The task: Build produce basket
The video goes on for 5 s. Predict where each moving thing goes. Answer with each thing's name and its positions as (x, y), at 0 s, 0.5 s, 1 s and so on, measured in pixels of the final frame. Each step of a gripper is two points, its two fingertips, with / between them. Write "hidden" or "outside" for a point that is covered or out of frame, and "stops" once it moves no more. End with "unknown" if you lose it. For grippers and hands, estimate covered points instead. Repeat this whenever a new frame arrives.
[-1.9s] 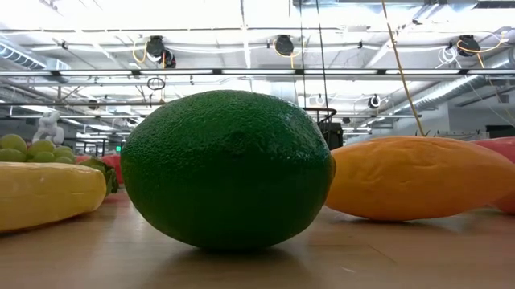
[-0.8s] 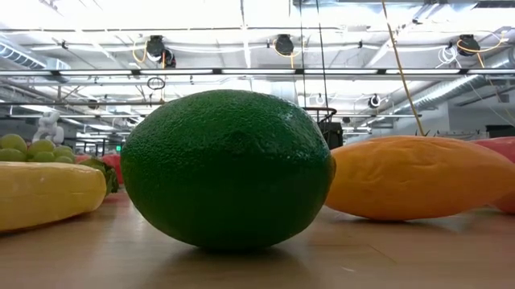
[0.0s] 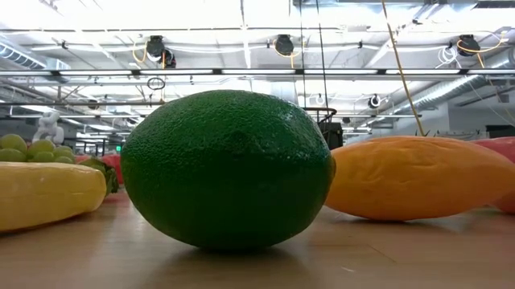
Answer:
dark red round fruit: hidden hidden hidden (248, 16) (274, 70) (284, 104) hidden hidden hidden hidden hidden
robot's left gripper: outside outside outside (235, 17)/outside (269, 82)/(288, 63) (277, 119)/(298, 102) (264, 125)/(287, 111) (262, 133)/(285, 120) (263, 138)/(293, 121) (274, 85)/(294, 65) (224, 38)/(236, 25)

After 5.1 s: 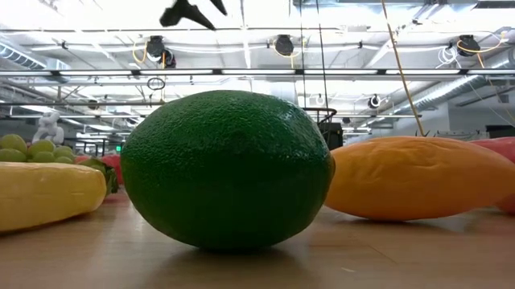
red and yellow mango: (509, 174) (509, 174) (509, 174) (509, 174) (509, 174) (509, 174) (508, 174) (506, 174) (505, 174) (502, 169) (496, 158)
robot's left gripper: (216, 30)/(227, 16) outside (124, 19)/outside (121, 57)/(130, 40) (127, 63)/(137, 47) (126, 62)/(134, 45) (128, 60)/(137, 44) (129, 58)/(139, 41) (138, 54)/(148, 36) stops
robot's right gripper: outside outside outside (350, 3)/(367, 21) outside/(387, 7) outside outside outside outside outside outside

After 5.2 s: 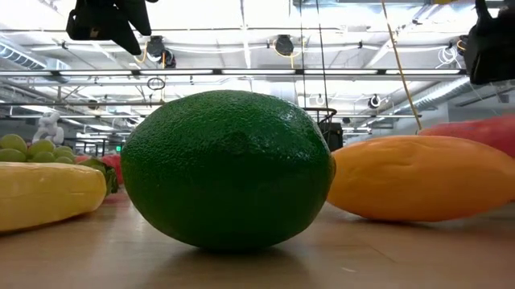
red and yellow mango: (494, 154) (480, 51) hidden hidden hidden hidden hidden hidden hidden hidden hidden
orange oblong fruit: (422, 178) (390, 177) (394, 177) (399, 178) stops
robot's left gripper: (138, 54)/(148, 37) (139, 54)/(148, 36) (143, 51)/(152, 32) (171, 32)/(178, 10) (173, 31)/(183, 9) (211, 14)/outside outside (246, 7)/outside stops

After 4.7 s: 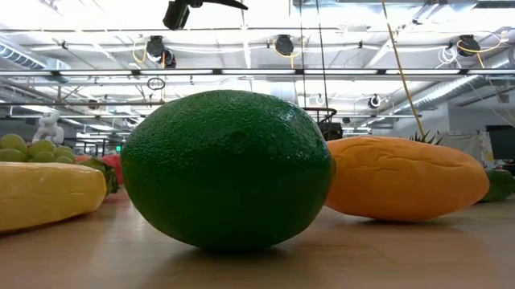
robot's left gripper: (249, 8)/outside (249, 9)/outside (249, 8)/outside (250, 18)/outside (251, 16)/outside (251, 15)/outside (250, 17)/outside (256, 7)/outside outside outside outside

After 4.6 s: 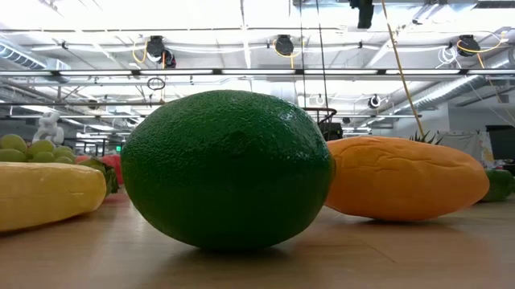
red and yellow mango: hidden hidden hidden (273, 0) (272, 0) hidden hidden hidden (253, 60) (278, 96) hidden
robot's left gripper: outside outside (258, 17)/outside (285, 14)/outside (287, 7)/outside outside outside outside (254, 71)/(267, 47) (276, 106)/(290, 84) (282, 130)/(299, 109)
robot's right gripper: outside outside outside outside outside outside/(276, 4) outside outside outside outside outside

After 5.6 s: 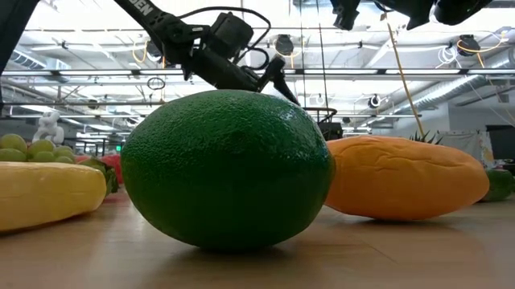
orange oblong fruit: (399, 178) (399, 178) (399, 178) (399, 178) (399, 178) (399, 178) (399, 178) (399, 178) (397, 178) (382, 151) (377, 25)
robot's left gripper: (276, 134)/(300, 106) (268, 75)/(282, 47) (235, 52)/(245, 28) (198, 26)/(204, 2) (189, 15)/outside (203, 26)/(209, 1) (207, 13)/outside (202, 6)/outside (208, 3)/outside outside outside
robot's right gripper: outside outside outside outside outside outside/(422, 17) (487, 27)/(423, 99) (473, 97)/(406, 148) (438, 164)/(382, 188) (416, 146)/(378, 166) outside/(367, 45)

